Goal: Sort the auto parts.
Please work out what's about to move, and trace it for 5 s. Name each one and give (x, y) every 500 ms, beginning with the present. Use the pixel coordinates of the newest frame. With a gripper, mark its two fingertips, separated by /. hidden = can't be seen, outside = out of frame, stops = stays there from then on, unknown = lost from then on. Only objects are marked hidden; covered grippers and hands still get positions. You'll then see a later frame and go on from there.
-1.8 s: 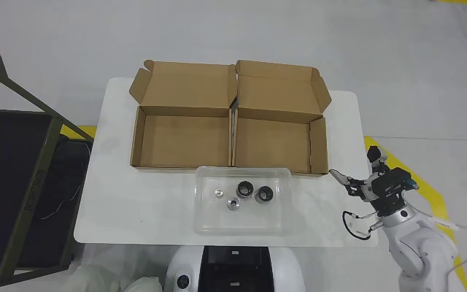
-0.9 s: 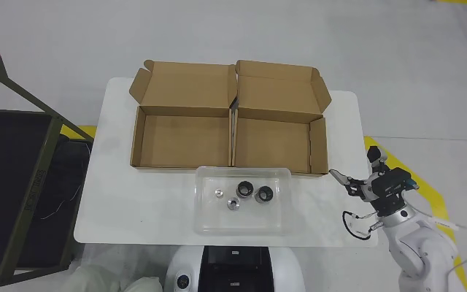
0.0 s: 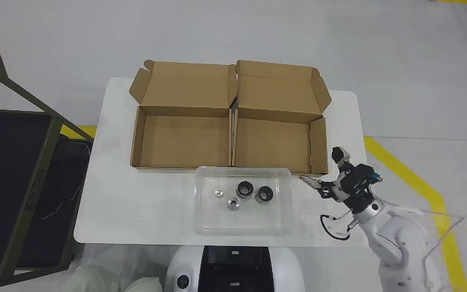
dark ribbed metal sleeve: (264, 194) (264, 194) (264, 194) (264, 194) (264, 194) (264, 194) (264, 194) (264, 193) (265, 186) (268, 164) (272, 131)
robot's right gripper: (299, 179)/(336, 148) (271, 191)/(298, 152) (257, 218)/(271, 169) (258, 226)/(267, 177) (261, 218)/(268, 177) (262, 213)/(269, 177) (260, 212)/(266, 179) (260, 202)/(263, 185) (263, 195)/(267, 177) (256, 171)/(264, 152) (261, 138)/(278, 117)

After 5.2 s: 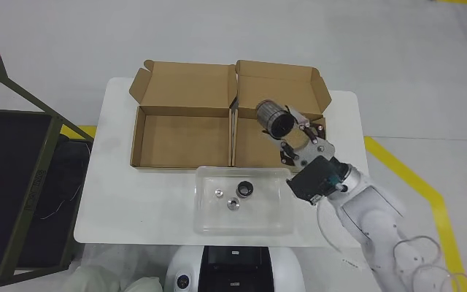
dark ribbed metal sleeve: (274, 118) (277, 118) (275, 120) (269, 127) (263, 137) (259, 143) (258, 142) (256, 142) (255, 142) stops
robot's right gripper: (264, 130)/(284, 109) (267, 132)/(293, 109) (264, 130)/(289, 108) (253, 140)/(269, 120) (253, 144)/(266, 127) (252, 150)/(263, 136) (253, 147)/(263, 134) (249, 147)/(259, 134) (249, 146)/(258, 133) (247, 148)/(259, 132) (244, 145)/(262, 121)

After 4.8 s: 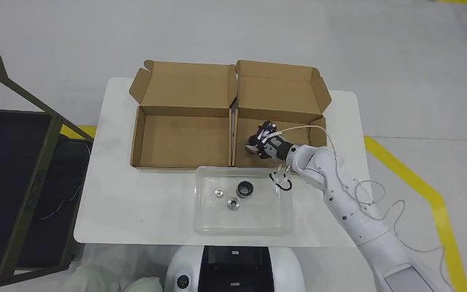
dark metal sleeve: (244, 190) (244, 190) (244, 190) (244, 190) (244, 190) (244, 190) (244, 190) (244, 190) (244, 189) (246, 179) (249, 166)
robot's right gripper: (245, 149)/(262, 126) (241, 146)/(260, 119) (235, 174)/(254, 136) (229, 208)/(242, 165) (236, 216)/(246, 177) (241, 212)/(250, 177) (241, 205)/(251, 175) (239, 202)/(247, 176) (237, 197)/(243, 179) (240, 186)/(247, 169) (241, 175)/(249, 156)

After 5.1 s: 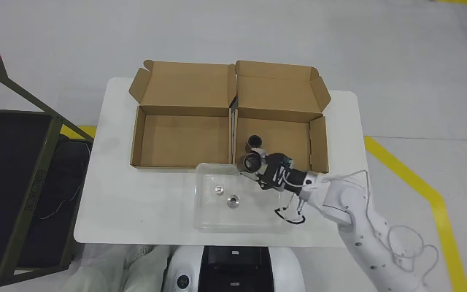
dark metal sleeve: (250, 163) (252, 145) (273, 113) (286, 109) (292, 110) (288, 120) (283, 130) (280, 137) (278, 142) (276, 145) (274, 146)
robot's right gripper: (241, 172)/(250, 153) (243, 155)/(254, 133) (263, 122)/(281, 99) (286, 117)/(308, 90) (285, 120)/(307, 92) (272, 124)/(290, 102) (270, 134)/(285, 118) (274, 144)/(287, 132) (270, 145)/(282, 135) (267, 147)/(278, 136) (265, 150)/(278, 137)

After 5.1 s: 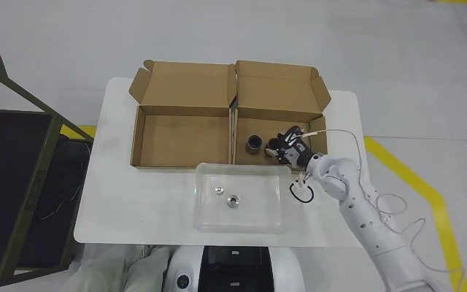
silver metal bushing: (233, 201) (233, 201) (233, 201) (233, 201) (233, 201) (233, 201) (233, 201) (233, 201) (231, 198) (228, 192) (228, 172)
robot's right gripper: (264, 151)/(280, 135) (264, 143)/(282, 122) (243, 162)/(260, 135) (228, 195)/(239, 162) (228, 216)/(234, 183) (232, 218)/(236, 188) (232, 219)/(235, 190) (230, 215)/(234, 189) (228, 204)/(230, 194) (224, 198)/(226, 187) (222, 177)/(226, 166)

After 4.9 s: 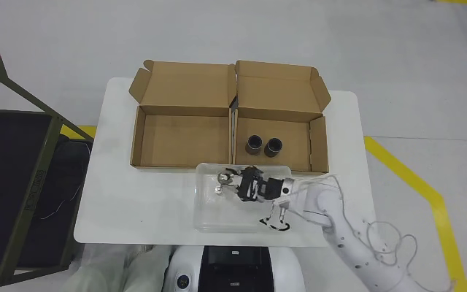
silver metal bushing: (225, 178) (239, 148) (254, 118) (275, 115) (274, 115) (274, 115) (257, 118) (230, 127) (209, 133) (199, 136) (191, 142)
robot's right gripper: (222, 183)/(226, 172) (229, 148)/(236, 136) (248, 127)/(258, 112) (269, 123)/(281, 107) (267, 124)/(279, 108) (267, 124)/(279, 108) (255, 128)/(265, 114) (224, 132)/(232, 120) (202, 138)/(208, 127) (194, 140)/(199, 130) (185, 146)/(189, 138)

